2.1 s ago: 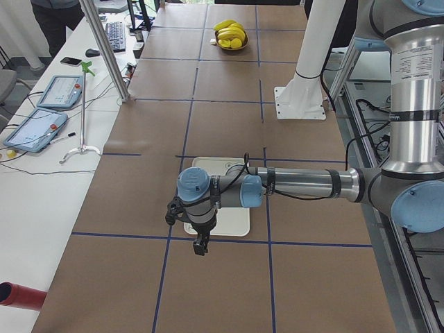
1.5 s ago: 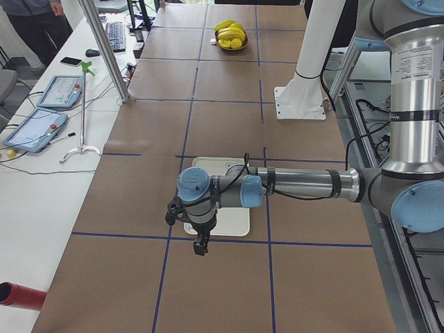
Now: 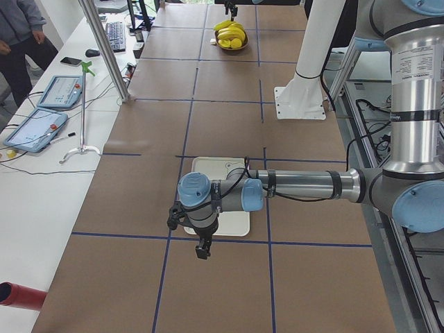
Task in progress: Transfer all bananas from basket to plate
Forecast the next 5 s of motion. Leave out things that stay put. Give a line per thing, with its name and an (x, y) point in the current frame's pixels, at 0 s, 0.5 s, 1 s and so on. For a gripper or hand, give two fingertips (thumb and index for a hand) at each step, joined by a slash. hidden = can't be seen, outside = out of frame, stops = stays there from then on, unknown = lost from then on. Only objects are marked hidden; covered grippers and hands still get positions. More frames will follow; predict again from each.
bright yellow banana: (225, 25) (225, 25) (225, 25) (224, 24) (223, 22) (220, 15) (217, 12) (216, 27) (216, 42) (218, 54) hidden
hand on the left: (10, 49)/(8, 53) (13, 73)/(13, 77) (10, 75)/(11, 79) (7, 75)/(8, 79) (6, 74)/(6, 78) outside outside outside outside outside outside
hand on the right: (37, 40)/(40, 44) outside outside outside outside outside (16, 56)/(21, 59) (15, 54)/(19, 57) (13, 52)/(17, 54) stops
robot's left gripper: (208, 254)/(215, 230) (208, 256)/(215, 231) (209, 256)/(215, 231) (209, 256)/(215, 231) (208, 255)/(215, 231) (206, 251)/(214, 227) (185, 231)/(197, 210) (176, 215)/(190, 196) (181, 178)/(190, 158) (188, 143)/(191, 123) (196, 109)/(196, 91)
robot's right gripper: (232, 22)/(227, 16) (233, 25)/(227, 19) (233, 25)/(227, 20) (231, 26)/(227, 22) (230, 24)/(227, 22) (227, 16)/(225, 13) (222, 12)/(220, 10) (219, 25)/(217, 24) (219, 43)/(217, 42) (223, 56)/(221, 56) (226, 66)/(225, 66)

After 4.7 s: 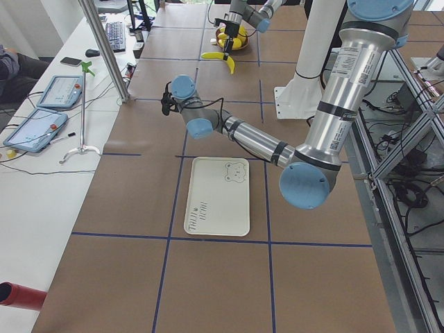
bright yellow banana: (220, 59) hidden hidden hidden (219, 77) (219, 78) (219, 79) (219, 81) (215, 99) (213, 124) (212, 150)
hand on the left: outside outside outside outside outside outside outside (26, 54)/(29, 58) (41, 68)/(44, 72) stops
hand on the right: (10, 50)/(15, 52) (13, 51)/(17, 53) (15, 53)/(20, 55) (17, 53)/(21, 56) (17, 54)/(22, 56) (18, 54)/(22, 56) (19, 54)/(23, 56) (22, 50)/(26, 52) (42, 65)/(48, 67) outside outside
robot's left gripper: (193, 125)/(194, 106) (199, 101)/(198, 83) (205, 86)/(203, 68) (213, 83)/(210, 66) (216, 82)/(214, 67) (216, 80)/(215, 71) (214, 80)/(213, 73) (213, 82)/(212, 75) (207, 102)/(205, 96) (209, 130)/(207, 125) (207, 155)/(204, 150)
robot's right gripper: (225, 61)/(223, 61) (225, 69)/(225, 70) (223, 77)/(223, 77) (223, 78)/(223, 79) (225, 80)/(224, 81) (225, 80)/(224, 81) (225, 79)/(225, 81) (226, 74)/(225, 76) (219, 65)/(220, 66) (214, 52)/(215, 50) (217, 37)/(215, 32)

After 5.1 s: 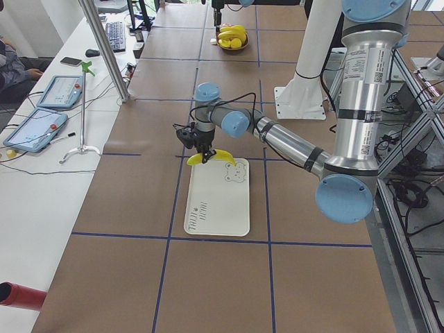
bright yellow banana: (212, 157) (211, 184) (210, 211) (210, 218) stops
hand on the left: (40, 71)/(42, 74) outside outside outside outside (16, 73)/(19, 77) (35, 67)/(38, 70) (38, 68)/(41, 71) (40, 70)/(42, 73) stops
robot's left gripper: (204, 163)/(200, 158) (198, 194)/(193, 189) (202, 220)/(197, 214) (205, 223)/(197, 211) (201, 194)/(194, 175) (199, 177)/(194, 157) (201, 175)/(196, 155) stops
robot's right gripper: (218, 32)/(216, 28) (220, 25)/(217, 20) (220, 24)/(217, 20) (221, 24)/(218, 19) (226, 21)/(223, 16) (231, 25)/(228, 19) (235, 35)/(233, 28) (237, 38)/(235, 32) (237, 39)/(236, 33) (237, 39)/(236, 35) (235, 35)/(234, 31)

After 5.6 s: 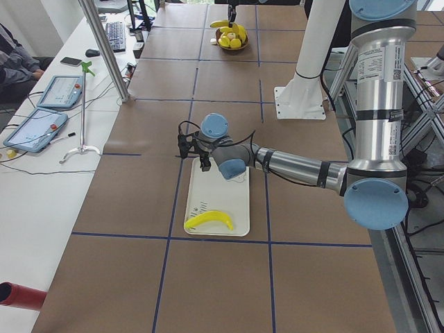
dark yellow banana: (226, 26) (223, 42) (219, 58) (217, 74) (217, 82) (218, 80) (218, 80) (218, 82) (217, 85) (217, 88) (215, 116)
robot's left gripper: (202, 166)/(199, 147) (199, 143)/(197, 124) (202, 120)/(199, 101) (208, 91)/(205, 73) (211, 79)/(210, 61) (210, 84)/(210, 69) (212, 84)/(211, 72) (214, 83)/(213, 73) (214, 81)/(214, 75) (212, 86)/(212, 80) (204, 111)/(202, 105)
robot's right gripper: (230, 28)/(229, 26) (224, 41)/(223, 39) (222, 61)/(222, 59) (222, 78)/(222, 76) (223, 86)/(222, 86) (225, 83)/(225, 83) (226, 83)/(225, 83) (226, 83)/(225, 83) (226, 82)/(225, 82) (230, 75)/(228, 75) (227, 65)/(227, 63)

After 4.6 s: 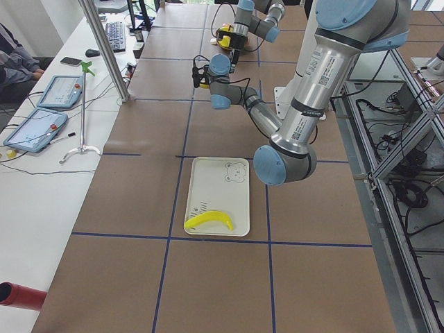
dark yellow banana: (216, 88) (214, 122) (212, 156) (210, 190) (210, 196) (209, 201) stops
robot's left gripper: (211, 89)/(211, 83) (203, 118)/(201, 112) (200, 161)/(196, 155) (201, 197)/(196, 192) (200, 207)/(193, 199) (197, 177)/(186, 160) (197, 150)/(190, 131) (200, 146)/(194, 127) stops
robot's right gripper: (230, 73)/(228, 74) (226, 64)/(226, 62) (222, 53)/(222, 47) (223, 46)/(223, 40) (223, 45)/(223, 38) (229, 37)/(227, 30) (237, 30)/(235, 23) (236, 30)/(235, 24) (237, 33)/(237, 27) (239, 36)/(239, 29) (239, 36)/(239, 30)

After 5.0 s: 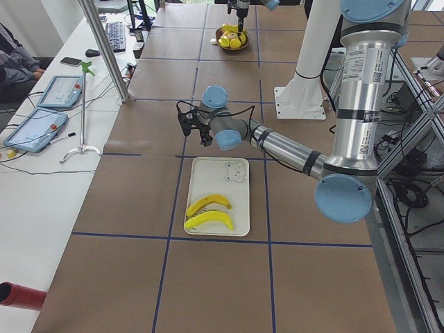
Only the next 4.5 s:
yellow banana: (236, 31) (236, 31) (237, 30) (238, 29) (238, 28) (237, 27) (237, 18) (232, 25) (226, 33) (221, 41)
robot's left gripper: (202, 144)/(195, 125) (202, 144)/(195, 126) (203, 145)/(197, 127) (204, 146)/(198, 128) (205, 146)/(198, 128) (205, 146)/(198, 128) (205, 145)/(198, 128) (204, 143)/(198, 125) (204, 131)/(197, 114) (202, 112)/(194, 96)
robot's right gripper: (239, 36)/(239, 30) (241, 38)/(240, 33) (241, 37)/(240, 34) (242, 35)/(242, 31) (241, 33)/(241, 30) (240, 30)/(240, 27) (240, 21)/(240, 18) (234, 14)/(234, 11) (224, 22)/(223, 19) (224, 41)/(223, 38)

